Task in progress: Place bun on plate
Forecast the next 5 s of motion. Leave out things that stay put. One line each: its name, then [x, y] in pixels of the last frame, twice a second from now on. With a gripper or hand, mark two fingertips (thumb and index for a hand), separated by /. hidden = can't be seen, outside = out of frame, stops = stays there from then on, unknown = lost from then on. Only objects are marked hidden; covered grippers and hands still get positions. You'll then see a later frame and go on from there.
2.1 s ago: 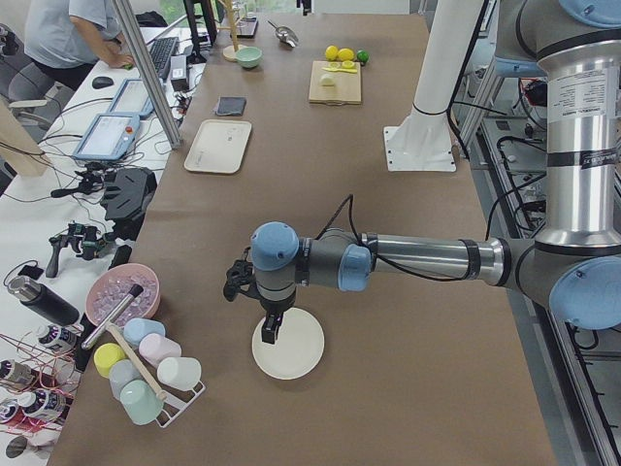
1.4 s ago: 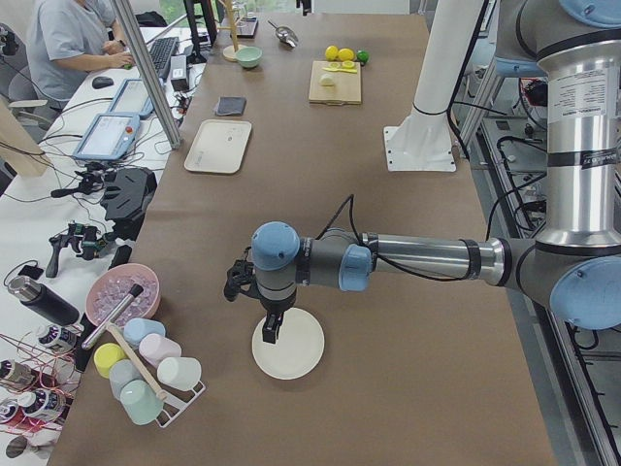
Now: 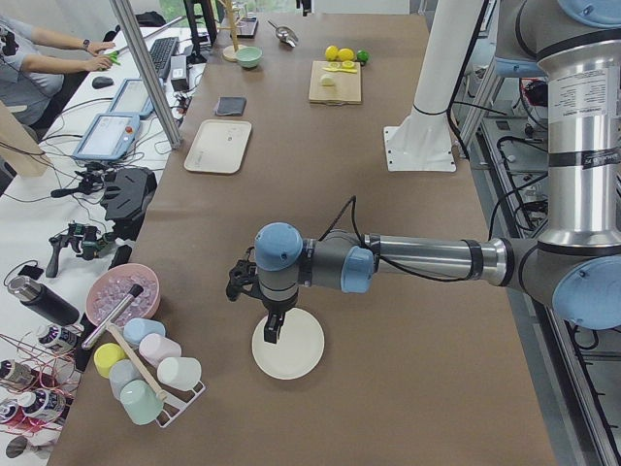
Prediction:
robot's left gripper: [275, 336]/[286, 303] [275, 335]/[286, 302] [279, 346]/[288, 312] [282, 359]/[289, 324] [286, 390]/[289, 354] [292, 400]/[294, 365] [291, 395]/[293, 361] [289, 393]/[291, 363] [286, 391]/[289, 363] [287, 384]/[288, 368] [287, 377]/[287, 374]

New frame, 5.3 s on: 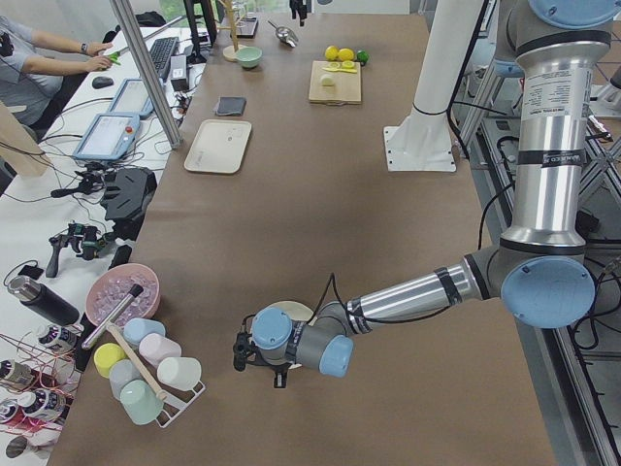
round cream plate: [285, 336] [279, 273] [273, 211] [275, 172] [285, 154] [293, 142] [294, 142] stops
robot's left gripper: [284, 369]/[284, 367] [269, 304]/[268, 302] [275, 225]/[275, 224] [288, 178]/[288, 177] [299, 163]/[299, 162] [304, 159]/[303, 158] [304, 159]/[304, 158] [306, 160]/[306, 159] [307, 161]/[307, 160] [309, 161]/[309, 160] [309, 158]/[306, 150]
robot's right gripper: [302, 26]/[296, 19] [286, 35]/[280, 28] [295, 53]/[291, 46] [315, 67]/[312, 59] [326, 75]/[324, 66] [328, 80]/[326, 71] [325, 78]/[324, 70] [325, 80]/[323, 71] [329, 89]/[327, 80] [329, 86]/[328, 82] [325, 86]/[325, 84]

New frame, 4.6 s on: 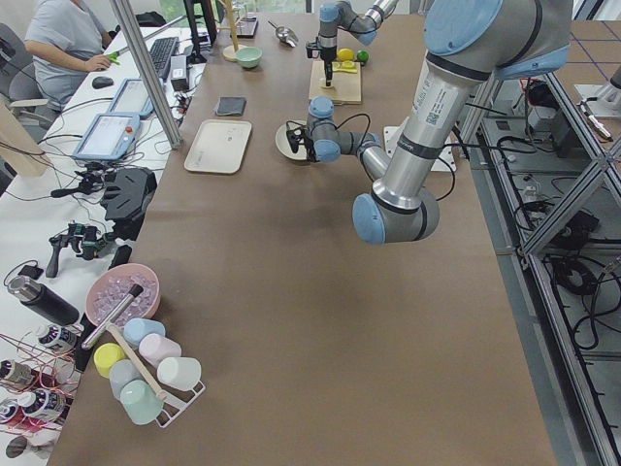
pale yellow bun: [328, 82] [321, 86] [313, 90] hidden hidden hidden hidden hidden [301, 136] stops
green-handled reacher stick: [147, 40] [143, 37] [139, 34] [110, 29] [74, 23] [49, 19] [51, 20] [57, 25] [60, 29] [58, 28] [55, 27]
hand on the left: [107, 57]/[112, 62] [102, 52]/[107, 57] [98, 48]/[102, 52] [84, 52]/[88, 57] [68, 58]/[72, 64] [57, 64]/[63, 70] [60, 68]/[67, 73] stops
hand on the right: outside outside [93, 45]/[98, 43] [79, 42]/[81, 41] [61, 38]/[60, 40] [49, 38]/[45, 41] [52, 45]/[47, 48] [57, 49]/[53, 52] stops
robot's left gripper: [310, 161]/[309, 160] [308, 158]/[305, 149] [309, 172]/[303, 153] [309, 189]/[304, 169] [308, 190]/[303, 169] [302, 193]/[298, 172] [301, 193]/[296, 173] [292, 198]/[289, 176] [276, 226]/[278, 202] [282, 287]/[291, 259] [310, 325]/[316, 293]
robot's right gripper: [328, 86]/[328, 82] [324, 86]/[324, 84] [313, 97]/[313, 95] [299, 122]/[299, 121] [297, 138]/[297, 135] [301, 143]/[301, 135] [301, 143]/[301, 133] [284, 124]/[285, 114] [270, 83]/[270, 74] [275, 51]/[271, 42] [290, 30]/[285, 21]

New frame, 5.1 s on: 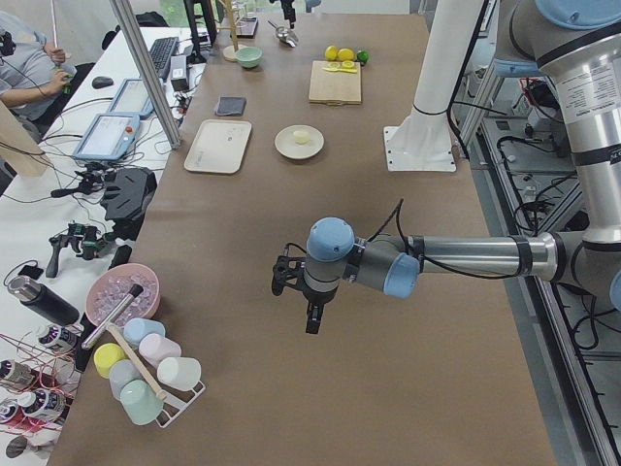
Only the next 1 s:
robot's left gripper: [311, 328]/[316, 295] [303, 317]/[308, 284] [296, 308]/[299, 275]
robot's right gripper: [294, 28]/[288, 20] [305, 26]/[300, 19] [310, 21]/[305, 14]

